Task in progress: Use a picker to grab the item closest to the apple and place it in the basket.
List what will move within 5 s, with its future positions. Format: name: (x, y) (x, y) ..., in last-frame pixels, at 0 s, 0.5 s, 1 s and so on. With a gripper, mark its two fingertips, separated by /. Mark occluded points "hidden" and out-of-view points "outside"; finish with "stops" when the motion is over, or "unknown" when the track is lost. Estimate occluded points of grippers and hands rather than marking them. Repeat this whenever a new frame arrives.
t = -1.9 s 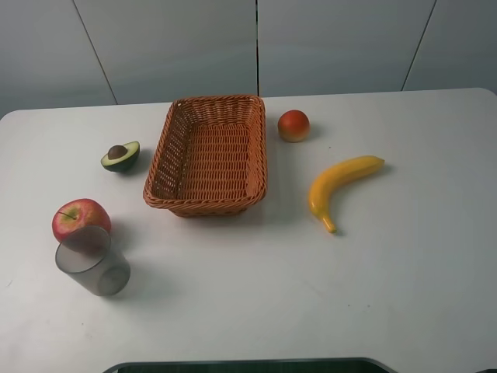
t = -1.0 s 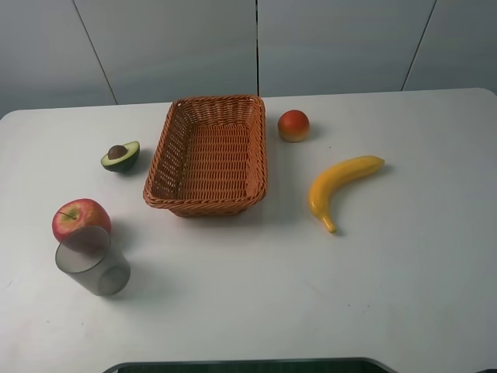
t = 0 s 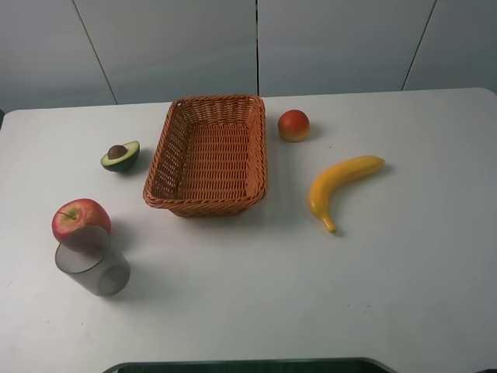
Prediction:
translucent grey plastic cup: (93, 261) (93, 261) (93, 261) (93, 261) (93, 261) (94, 261) (102, 260) (109, 260) (109, 257) (108, 257) (91, 228)
black robot gripper: outside (87, 194)/(96, 194) (114, 236)/(123, 236) (114, 255)/(123, 256) (108, 260)/(116, 261) (102, 268)/(115, 270) (100, 266)/(125, 270) (98, 264)/(135, 270) (97, 263)/(135, 269) (96, 263)/(134, 270) (80, 235)/(123, 240)

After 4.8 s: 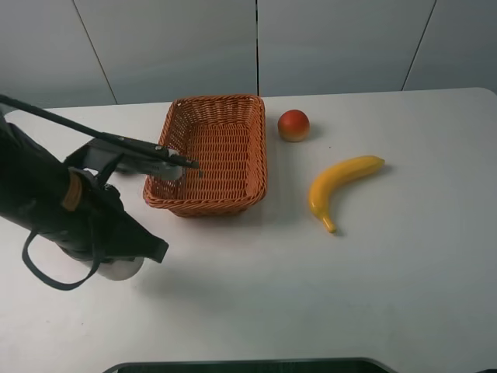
translucent grey plastic cup: (106, 246) (62, 191) (109, 147) (154, 106) (169, 114) (183, 122) (206, 131) (233, 140) stops
black robot gripper: (95, 253)/(134, 259) (52, 197)/(102, 201) (98, 154)/(143, 160) (142, 112)/(182, 120) (156, 118)/(194, 127) (170, 124)/(205, 134) (184, 126)/(209, 133) (198, 124)/(208, 127) outside outside outside

